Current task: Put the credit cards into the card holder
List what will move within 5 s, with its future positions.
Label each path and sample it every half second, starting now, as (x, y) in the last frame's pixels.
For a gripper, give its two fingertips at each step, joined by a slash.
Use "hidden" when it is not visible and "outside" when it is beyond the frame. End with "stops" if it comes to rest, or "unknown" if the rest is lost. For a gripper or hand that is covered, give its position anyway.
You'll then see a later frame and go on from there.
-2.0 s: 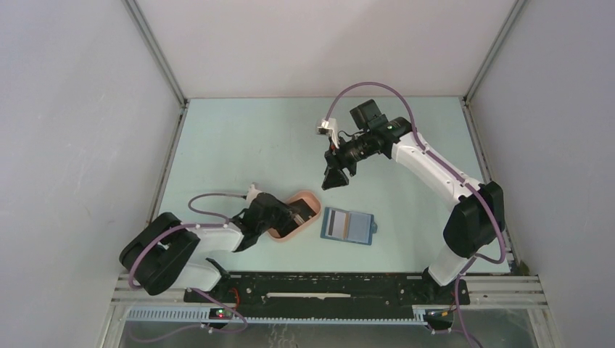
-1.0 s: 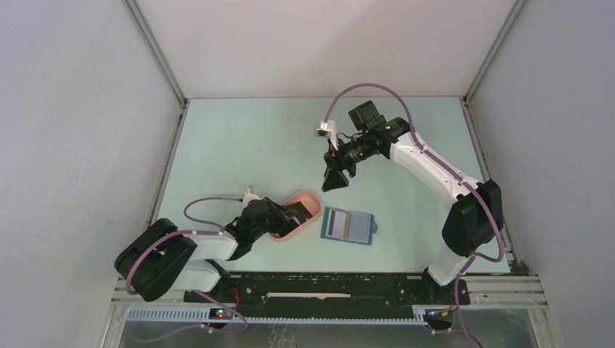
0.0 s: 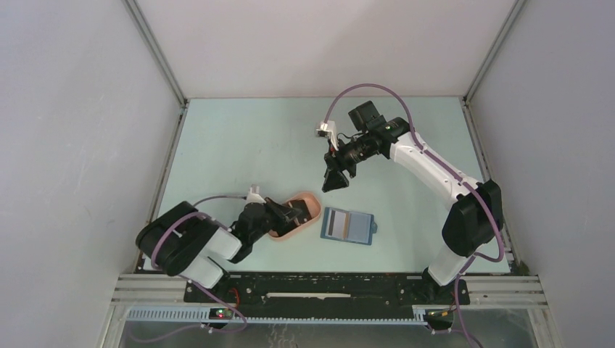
black credit card: hidden hidden hidden hidden (280, 222) (279, 222) (275, 221) (284, 221) (299, 223) (315, 225) (331, 223)
robot's left gripper: (300, 209)/(300, 209) (294, 215)/(295, 214) (293, 215)/(295, 214) (290, 216)/(292, 215) (287, 217)/(288, 216) (284, 217)/(284, 217) (272, 220)/(272, 220) (272, 218)/(272, 218) (291, 213)/(291, 213) (316, 224)/(316, 224) (332, 220)/(332, 220)
robot's right gripper: (323, 190)/(325, 178) (323, 190)/(325, 178) (323, 190)/(325, 178) (323, 191)/(325, 179) (322, 192)/(324, 180) (322, 192)/(323, 180) (322, 193)/(323, 181) (333, 200)/(332, 184) (351, 220)/(348, 197) (359, 216)/(358, 195) (364, 233)/(359, 209)

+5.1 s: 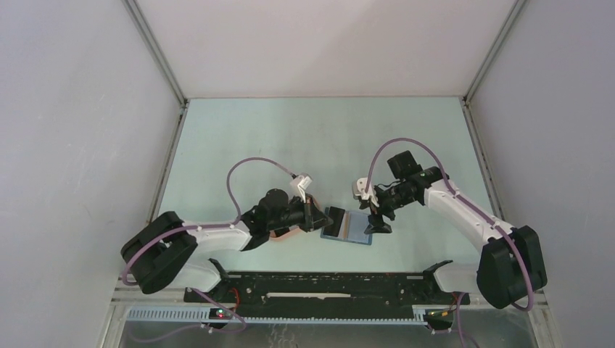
black credit card: (334, 222) (336, 222) (337, 224) (337, 225) (338, 228) (338, 230) (338, 228) (339, 221) (336, 209) (328, 200) (327, 199)
robot's left gripper: (333, 221)/(333, 221) (336, 220)/(336, 220) (340, 215)/(340, 215) (341, 214)/(341, 214) (336, 226)/(336, 226) (338, 226)/(338, 226) (339, 225)/(339, 225) (340, 218)/(340, 218) (334, 214)/(334, 214) (323, 202)/(323, 202) (325, 200)/(325, 200)
robot's right gripper: (365, 232)/(360, 209) (363, 224)/(362, 219) (362, 228)/(362, 228) (363, 232)/(363, 232) (363, 232)/(363, 232) (363, 233)/(363, 233) (363, 233)/(363, 233) (363, 233)/(363, 233) (360, 232)/(360, 232) (355, 229)/(352, 209) (345, 214)/(342, 204)

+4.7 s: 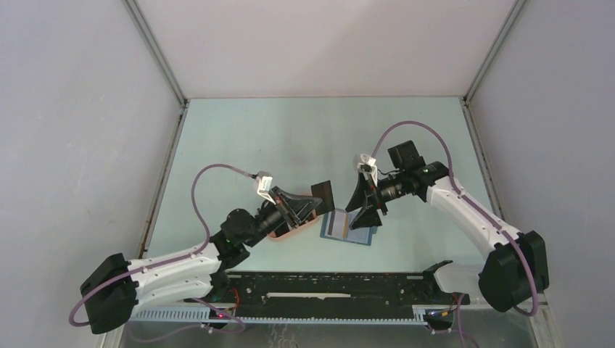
black credit card: (323, 197) (330, 201) (331, 203) (331, 209) (332, 219) (332, 222) (330, 220) (329, 218) (334, 218) stops
robot's left gripper: (320, 198)/(320, 198) (328, 201)/(328, 201) (329, 200)/(329, 201) (303, 193)/(317, 209) (320, 213)/(325, 222) (326, 217)/(328, 221) (327, 220)/(327, 220) (323, 217)/(323, 217) (331, 211)/(331, 211) stops
robot's right gripper: (350, 226)/(346, 210) (342, 210)/(340, 203) (336, 213)/(336, 213) (336, 225)/(336, 225) (339, 232)/(339, 232) (339, 232)/(339, 232) (343, 234)/(339, 224) (365, 229)/(363, 214) (364, 231)/(362, 218) (363, 236)/(363, 236) (364, 235)/(364, 235)

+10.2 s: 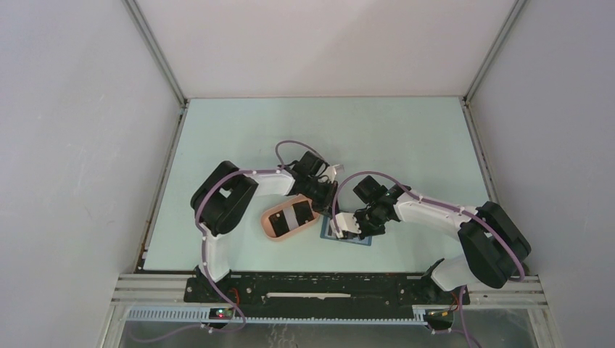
pink oval tray: (291, 218) (291, 218) (291, 218) (291, 217) (291, 213) (292, 210) (293, 208) stops
robot's left gripper: (342, 220)/(342, 220) (345, 221)/(345, 221) (343, 222)/(343, 222) (345, 222)/(345, 222) (347, 222)/(347, 222) (347, 222)/(347, 222) (346, 224)/(348, 224) (345, 223)/(349, 223) (341, 219)/(346, 219) (336, 212)/(343, 213) (321, 199)/(328, 202)
robot's right gripper: (364, 235)/(364, 235) (364, 236)/(364, 236) (364, 236)/(364, 236) (364, 236)/(364, 236) (357, 235)/(356, 231) (335, 238)/(335, 238) (339, 233)/(339, 233) (347, 229)/(347, 229) (355, 224)/(355, 224) (362, 224)/(361, 217) (365, 222)/(364, 206)

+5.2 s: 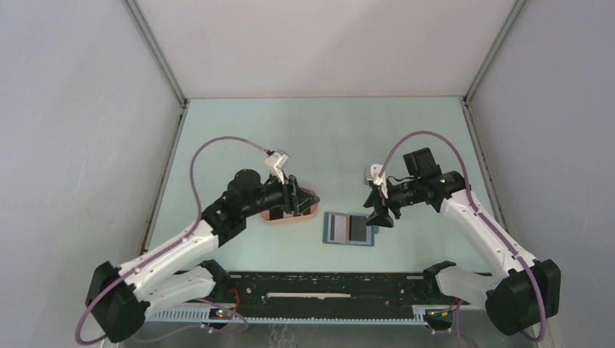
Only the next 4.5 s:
robot's left gripper: (310, 193)/(319, 198) (274, 198)/(294, 201) (258, 201)/(280, 200) (275, 197)/(294, 199) (291, 206)/(308, 211) (301, 221)/(319, 225) (311, 231)/(327, 231) (317, 232)/(333, 231) (322, 232)/(337, 230) (325, 233)/(338, 231)
robot's right gripper: (364, 223)/(364, 206) (370, 218)/(371, 203) (371, 215)/(374, 201) (368, 215)/(370, 204) (362, 211)/(365, 208) (367, 213)/(372, 211) (373, 231)/(375, 218) (369, 232)/(370, 217) (372, 232)/(372, 226) (372, 230)/(372, 227)

